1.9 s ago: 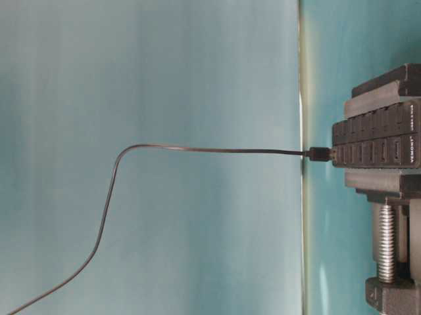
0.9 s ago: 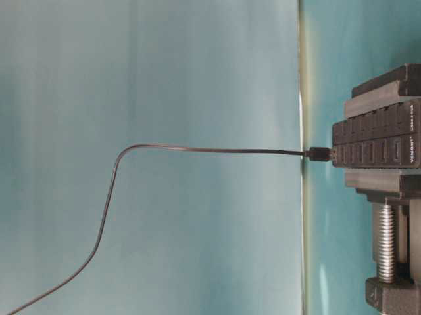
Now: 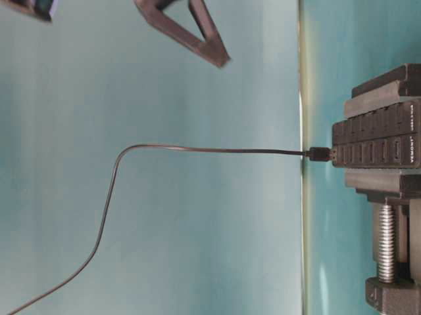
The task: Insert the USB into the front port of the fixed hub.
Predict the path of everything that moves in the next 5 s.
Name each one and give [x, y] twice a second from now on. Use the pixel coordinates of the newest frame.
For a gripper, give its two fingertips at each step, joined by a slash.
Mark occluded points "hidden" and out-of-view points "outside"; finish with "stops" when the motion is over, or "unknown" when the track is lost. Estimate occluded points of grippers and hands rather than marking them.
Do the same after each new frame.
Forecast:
black USB plug: [321, 154] [321, 154] [321, 154] [321, 154] [321, 154] [321, 154] [321, 155] [320, 155] [314, 156] [285, 156] [272, 152]
black robot gripper: [225, 63]/[222, 60] [260, 90]/[258, 87] [275, 106]/[269, 104] [289, 121]/[280, 120] [303, 137]/[291, 137] [307, 144]/[298, 143] [311, 152]/[304, 150] [315, 159]/[311, 156] [308, 160]/[304, 157] [276, 160]/[274, 156] [259, 156]/[257, 153]

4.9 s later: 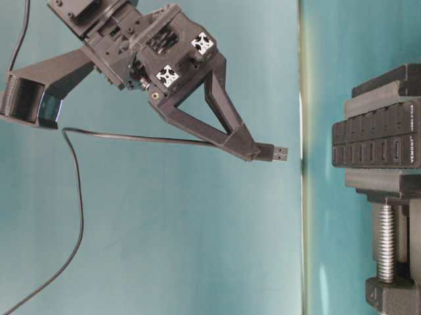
black USB plug: [267, 152] [288, 152] [312, 151] [346, 148] [359, 147] [370, 149] [378, 150] [381, 151] stops
black robot gripper: [255, 156]/[253, 153] [276, 156]/[274, 153] [300, 156]/[298, 152] [333, 154]/[330, 150] [348, 154]/[344, 150] [360, 155]/[355, 151] [368, 156]/[363, 151] [371, 158]/[367, 153] [373, 159]/[368, 153] [375, 159]/[370, 154] [377, 159]/[372, 154]

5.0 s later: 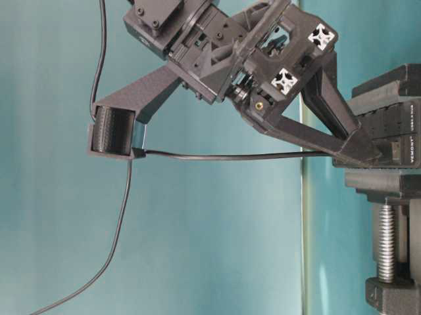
black robot gripper: [377, 159]/[372, 154] [383, 158]/[378, 152] [383, 158]/[378, 153] [394, 159]/[377, 152] [375, 161]/[356, 153] [342, 152]/[327, 147] [322, 127]/[306, 128] [316, 110]/[299, 115] [316, 103]/[298, 110] [321, 96]/[302, 105] [331, 91]/[311, 100]

